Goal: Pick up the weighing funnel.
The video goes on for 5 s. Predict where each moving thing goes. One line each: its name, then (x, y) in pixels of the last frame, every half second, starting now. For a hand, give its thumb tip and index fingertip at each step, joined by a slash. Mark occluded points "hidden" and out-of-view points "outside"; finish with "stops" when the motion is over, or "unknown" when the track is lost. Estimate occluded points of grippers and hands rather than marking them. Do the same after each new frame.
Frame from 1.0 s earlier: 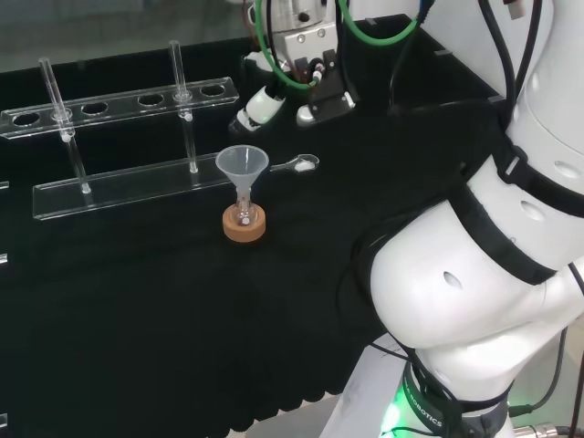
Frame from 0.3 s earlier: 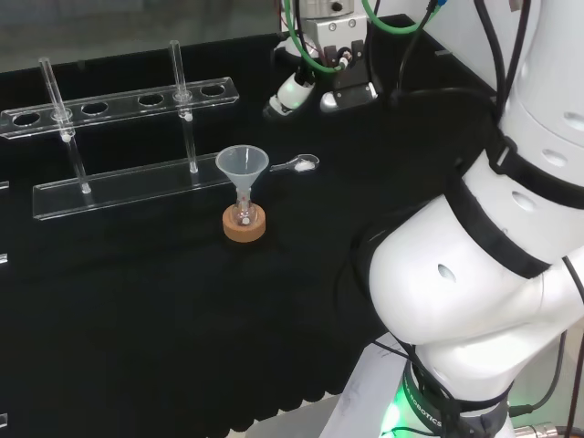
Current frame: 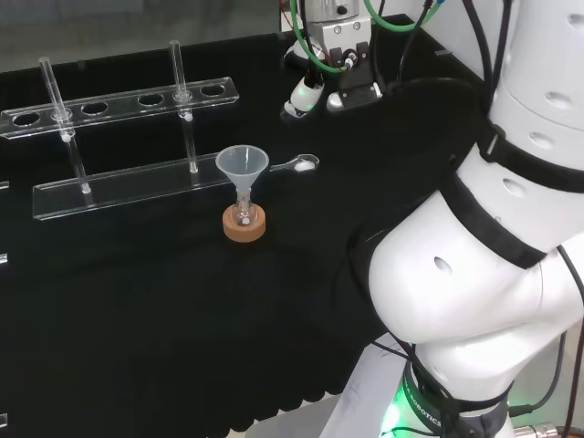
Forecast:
robot hand: (286, 119)/(328, 114) (296, 131)/(331, 124) (298, 156)/(326, 145) (299, 165)/(321, 153) (301, 172)/(317, 159) (302, 173)/(316, 159) (303, 172)/(316, 159) (302, 175)/(314, 160) (303, 176)/(313, 160) (303, 175)/(312, 159) (303, 169)/(313, 154)

